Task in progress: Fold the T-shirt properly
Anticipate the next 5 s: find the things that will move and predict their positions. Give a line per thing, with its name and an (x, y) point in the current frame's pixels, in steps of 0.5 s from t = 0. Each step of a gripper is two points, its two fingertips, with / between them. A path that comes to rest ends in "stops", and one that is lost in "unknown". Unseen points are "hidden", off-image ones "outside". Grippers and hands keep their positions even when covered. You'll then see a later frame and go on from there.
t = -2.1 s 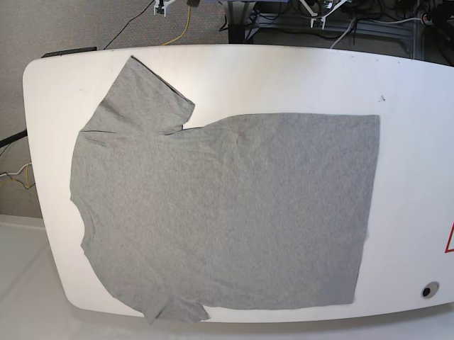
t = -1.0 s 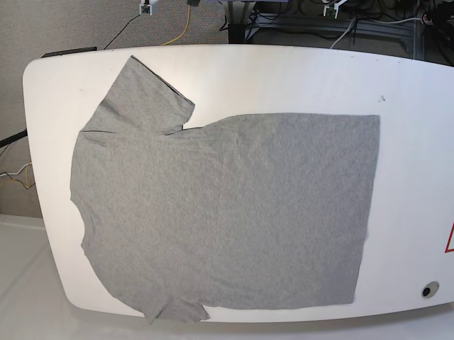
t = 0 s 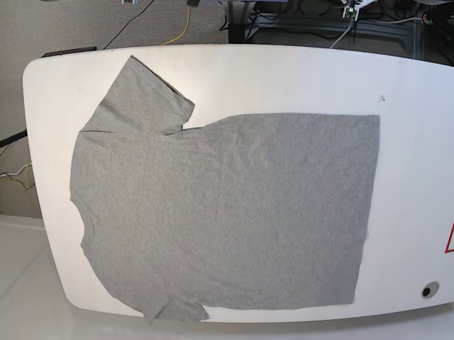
robot's left gripper: (350, 12)/(350, 12) (349, 18)/(349, 18) (361, 37)/(361, 37) (384, 78)/(384, 78) (395, 85)/(390, 83) (382, 100)/(364, 92) (396, 121)/(373, 113) (403, 134)/(378, 127) (401, 140)/(377, 133) stops
robot's right gripper: outside outside (125, 9)/(124, 9) (92, 53)/(91, 53) (103, 73)/(86, 75) (103, 94)/(82, 94) (101, 94)/(84, 94) (109, 96)/(91, 100) (111, 90)/(94, 96) (111, 91)/(94, 97) (114, 93)/(97, 100)

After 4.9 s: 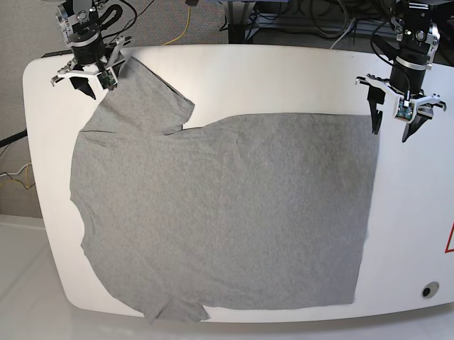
robot's left gripper: (403, 141)/(378, 134) (402, 139)/(378, 132) (401, 134)/(377, 127) (400, 135)/(376, 128) (401, 136)/(377, 129) (402, 138)/(378, 131) (396, 137)/(373, 130) (398, 132)/(376, 126) (395, 126)/(373, 121) (397, 128)/(375, 122) (399, 131)/(376, 127)
robot's right gripper: (110, 90)/(94, 98) (131, 95)/(114, 105) (140, 96)/(123, 107) (141, 95)/(124, 106) (135, 98)/(118, 109) (137, 96)/(120, 107) (131, 95)/(114, 106) (136, 94)/(119, 105) (138, 95)/(121, 106) (142, 95)/(125, 105) (146, 96)/(130, 107)

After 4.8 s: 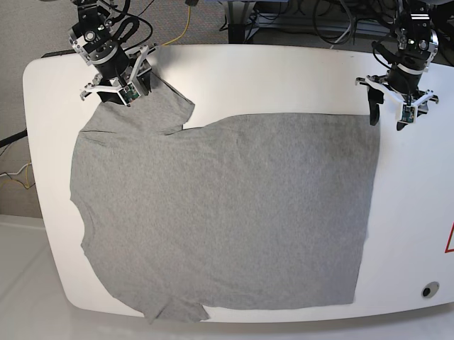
robot's left gripper: (398, 130)/(376, 125) (395, 128)/(373, 124) (396, 119)/(375, 117) (403, 128)/(381, 125) (397, 120)/(376, 118) (393, 116)/(372, 114) (392, 118)/(373, 117) (391, 116)/(371, 115) (391, 117)/(371, 116) stops
robot's right gripper: (146, 95)/(129, 106) (146, 97)/(129, 108) (146, 98)/(128, 108) (144, 100)/(126, 110) (147, 98)/(130, 108) (136, 103)/(117, 113) (136, 103)/(117, 112) (145, 97)/(126, 107) (91, 103)/(71, 106) (137, 97)/(117, 105) (152, 101)/(133, 106)

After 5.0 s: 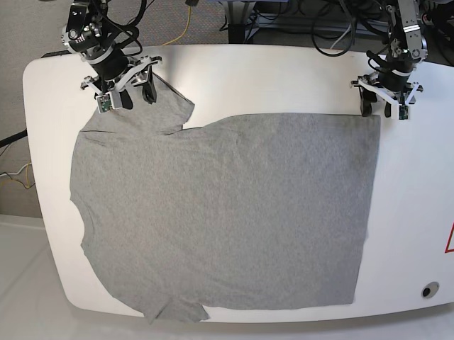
robot's left gripper: (388, 118)/(369, 118) (387, 118)/(368, 118) (386, 118)/(367, 118) (376, 118)/(373, 118) (378, 119)/(362, 117) (381, 118)/(364, 117) (380, 117)/(363, 116) (383, 116)/(366, 116) (397, 114)/(380, 114) (394, 114)/(378, 114) (392, 120)/(375, 120)
robot's right gripper: (152, 101)/(133, 106) (149, 98)/(129, 104) (148, 97)/(129, 102) (128, 90)/(109, 91) (146, 82)/(127, 84) (145, 87)/(126, 89) (146, 87)/(128, 88) (146, 86)/(127, 88) (137, 85)/(118, 86) stops

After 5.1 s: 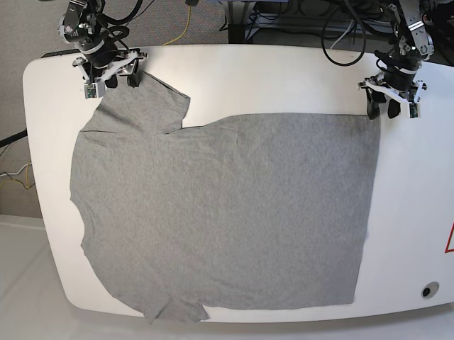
robot's left gripper: (391, 119)/(374, 119) (385, 118)/(369, 119) (386, 118)/(370, 120) (390, 115)/(374, 118) (390, 117)/(374, 119) (387, 118)/(371, 121) (382, 122)/(368, 124) (387, 122)/(372, 125) (385, 123)/(371, 126) (379, 123)/(374, 124) (377, 122)/(376, 123)

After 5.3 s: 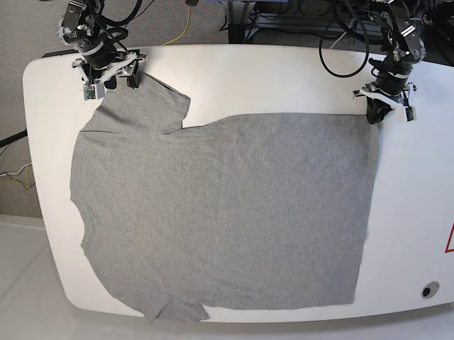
robot's right gripper: (136, 86)/(117, 87) (136, 87)/(117, 87) (135, 88)/(116, 88) (135, 89)/(115, 90) (136, 89)/(116, 89) (136, 86)/(117, 86) (125, 85)/(105, 86) (118, 87)/(98, 86) (124, 91)/(107, 91) (116, 91)/(115, 91) (112, 91)/(111, 91)

